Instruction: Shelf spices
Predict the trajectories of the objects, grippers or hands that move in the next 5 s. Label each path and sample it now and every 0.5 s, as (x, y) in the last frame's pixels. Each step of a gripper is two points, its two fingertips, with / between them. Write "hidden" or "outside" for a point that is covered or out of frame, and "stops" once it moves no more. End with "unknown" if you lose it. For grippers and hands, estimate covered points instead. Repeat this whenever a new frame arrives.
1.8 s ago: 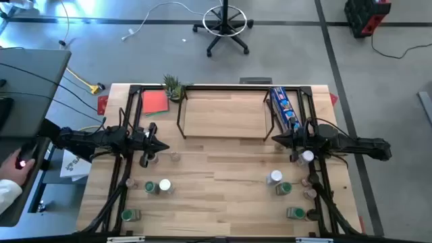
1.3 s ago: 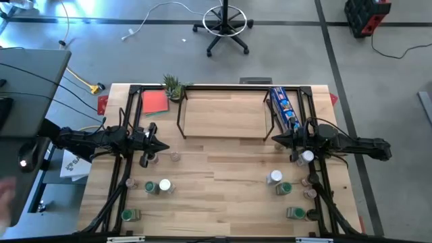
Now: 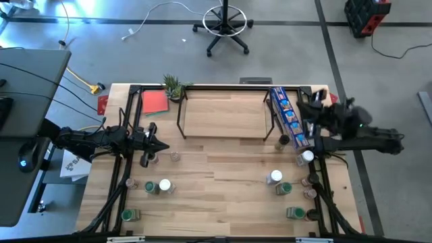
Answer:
black-capped jar of tan spice: (282, 142) (282, 142) (282, 142) (282, 142) (282, 142) (282, 142) (271, 140) (254, 135) (241, 125) (237, 105) (238, 103)
robot's left gripper: (170, 146)/(170, 147) (170, 138)/(170, 138) stops
robot's right gripper: (295, 101)/(295, 101) (283, 85)/(283, 85) (292, 126)/(292, 126) (287, 147)/(288, 139) (282, 144)/(284, 133) (281, 146)/(281, 136) (286, 143)/(287, 135) (279, 144)/(279, 137) (230, 117)/(231, 109) (235, 105)/(237, 98) (238, 102)/(240, 95)

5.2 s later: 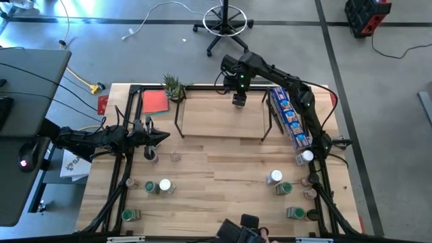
robot's right gripper: (238, 102)/(240, 95) (237, 100)/(239, 92) (238, 104)/(240, 97) (237, 103)/(240, 94) (232, 94)/(236, 85) (245, 118)/(246, 105) (297, 174)/(305, 167) (311, 181)/(320, 173) (308, 184)/(317, 176) stops

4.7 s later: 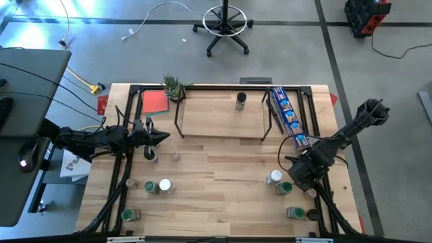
black-capped jar of red spice: hidden hidden (252, 156) (247, 142) (241, 125) (235, 113) (235, 119) (235, 122) (237, 122) (236, 122) hidden
robot's right gripper: (312, 185)/(318, 179) (314, 185)/(320, 179) (271, 164)/(277, 160) (237, 127)/(242, 122) (240, 116)/(245, 111) (244, 114)/(246, 106) (241, 121)/(242, 113) (240, 123)/(241, 114) (240, 123)/(241, 113) (236, 122)/(237, 112) (236, 123)/(238, 116)

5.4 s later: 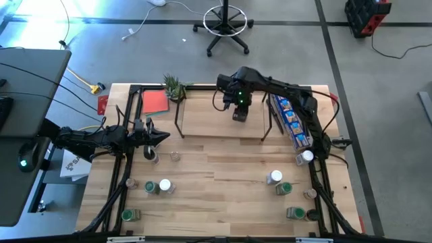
robot's right gripper: (242, 115)/(244, 108) (240, 114)/(242, 106) (239, 115)/(241, 107) (239, 113)/(242, 105) (238, 112)/(241, 104) (238, 106)/(241, 97) (243, 117)/(244, 106) (292, 182)/(292, 172) (315, 217)/(311, 204) (318, 226)/(315, 210) (313, 226)/(312, 210)

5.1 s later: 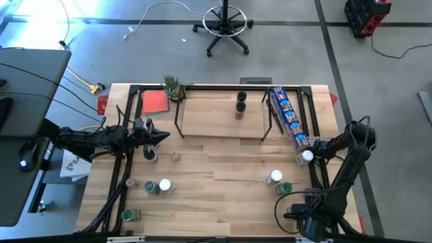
black-capped jar of orange spice: hidden hidden hidden (269, 155) hidden hidden hidden (240, 120) stops
robot's left gripper: (170, 134)/(170, 134) (170, 134)/(170, 134) (170, 133)/(170, 133) (170, 132)/(170, 132) (170, 132)/(170, 132) (170, 132)/(170, 132) (170, 132)/(170, 132) (170, 132)/(170, 132) (170, 132)/(170, 132) (162, 116)/(162, 116) (159, 113)/(159, 113)
robot's right gripper: (313, 226)/(311, 210) (315, 222)/(314, 212) (316, 185)/(321, 178) (273, 156)/(279, 150) (245, 130)/(248, 123) (242, 126)/(246, 118) (240, 123)/(244, 115) (239, 121)/(245, 111) (238, 114)/(244, 105) (251, 99)/(257, 88) (265, 87)/(273, 77)

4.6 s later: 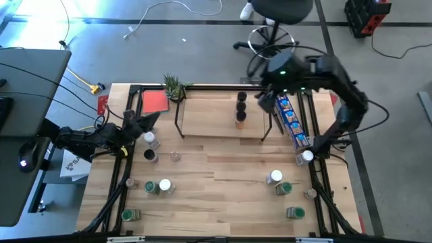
black-capped jar of purple spice: (151, 156) (151, 156) (151, 156) (151, 156) (151, 156) (151, 156) hidden hidden hidden (186, 149) (214, 136)
robot's left gripper: (160, 113)/(160, 113) (160, 113)/(160, 113) (165, 138)/(165, 138) (151, 156)/(153, 159) (145, 159)/(150, 164) (143, 153)/(151, 160) (146, 154)/(154, 161) (151, 153)/(159, 159) (158, 154)/(163, 160) (181, 142)/(185, 149) (224, 125)/(229, 132)
robot's right gripper: (255, 97)/(262, 86) (264, 88)/(272, 78) (259, 91)/(266, 79) (258, 91)/(265, 79) (258, 91)/(265, 79) (258, 90)/(265, 79) (258, 91)/(265, 79) (258, 90)/(265, 79) (258, 90)/(265, 79) (261, 91)/(268, 79) (279, 95)/(284, 83)

